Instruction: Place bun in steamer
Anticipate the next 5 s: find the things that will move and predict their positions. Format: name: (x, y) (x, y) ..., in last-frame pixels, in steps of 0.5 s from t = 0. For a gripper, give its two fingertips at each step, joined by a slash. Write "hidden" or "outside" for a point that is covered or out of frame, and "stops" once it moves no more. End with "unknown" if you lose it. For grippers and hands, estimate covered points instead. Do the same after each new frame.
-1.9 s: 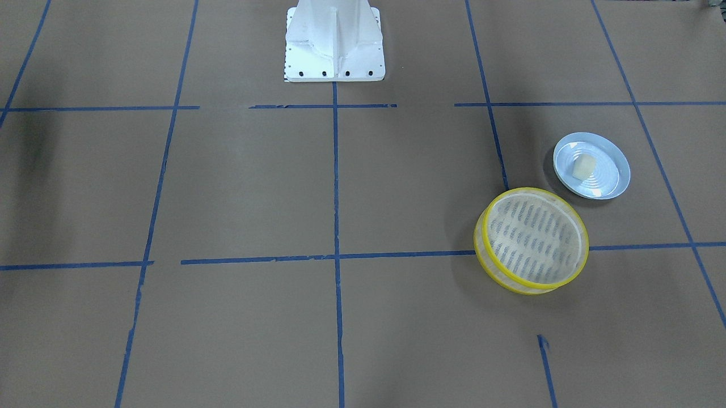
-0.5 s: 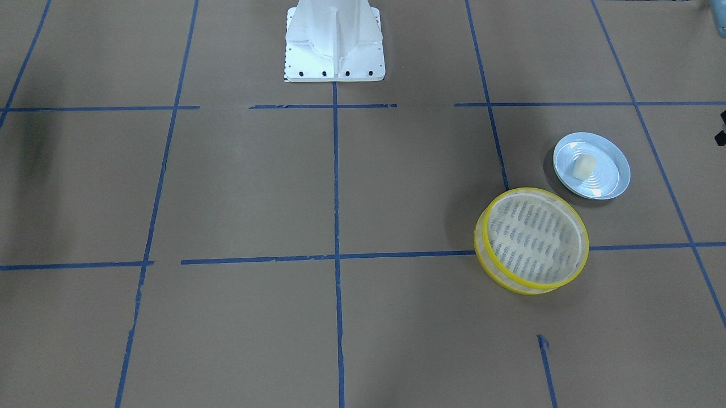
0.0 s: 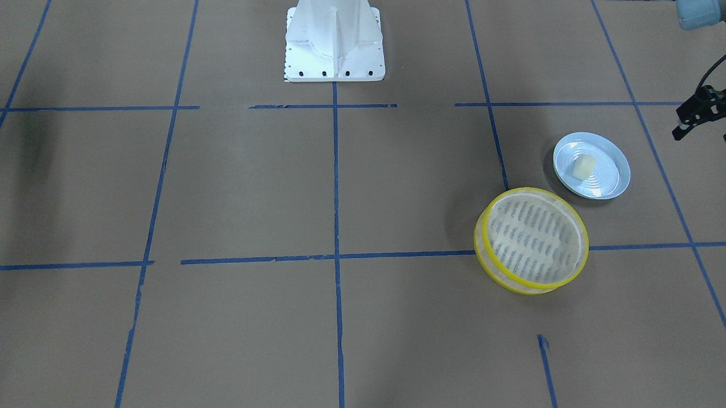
white bun: (584, 167) (584, 167) (584, 167) (584, 167) (584, 167) (584, 167) (584, 167) (584, 167) (585, 167) (601, 168) (628, 172)
robot's left gripper: (697, 147)/(651, 142) (652, 146)/(613, 141) (606, 149)/(571, 147) (597, 155)/(563, 153) (599, 158)/(564, 155) (597, 164)/(562, 159) (598, 169)/(563, 163) (603, 170)/(568, 164) (596, 170)/(573, 165) (587, 166)/(577, 164) (608, 168)/(600, 166)

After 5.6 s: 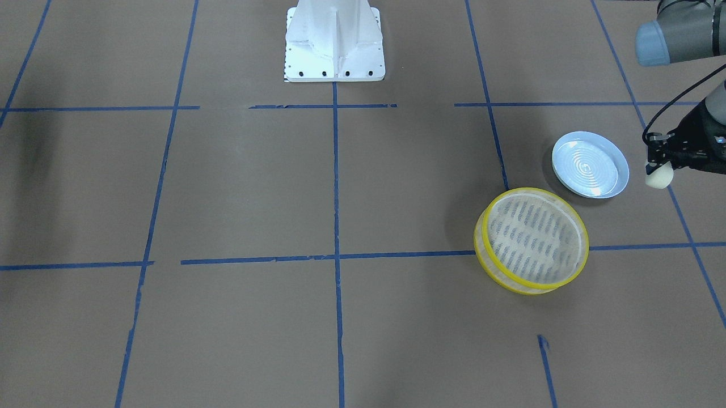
white bun: (659, 176) (624, 192) (589, 209) (566, 219) (554, 225) (542, 230) (533, 233) (527, 236) stops
robot's left gripper: (661, 173)/(648, 171) (662, 179)/(648, 178) (601, 195)/(588, 194) (553, 218)/(542, 218) (541, 231)/(530, 231) (535, 232)/(525, 232) (544, 233)/(520, 233) (554, 232)/(513, 230) (599, 211)/(555, 206) outside/(701, 192) outside

